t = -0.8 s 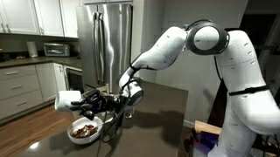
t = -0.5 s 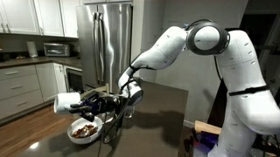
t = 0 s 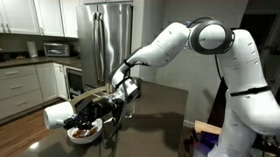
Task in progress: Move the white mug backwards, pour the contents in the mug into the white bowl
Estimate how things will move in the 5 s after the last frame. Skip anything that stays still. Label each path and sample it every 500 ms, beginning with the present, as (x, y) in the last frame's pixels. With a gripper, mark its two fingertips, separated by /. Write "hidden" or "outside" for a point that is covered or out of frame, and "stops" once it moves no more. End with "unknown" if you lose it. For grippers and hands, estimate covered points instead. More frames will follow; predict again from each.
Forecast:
white mug: (59, 116) (53, 134) (57, 139) (61, 143) (65, 147) (66, 151) (66, 155) hidden hidden hidden hidden
gripper: (66, 129)/(66, 125) (69, 150)/(67, 147) (77, 151)/(75, 151) (82, 153)/(80, 153) (87, 151)/(86, 152) (88, 152)/(87, 155) outside outside outside outside (85, 135)/(81, 151)

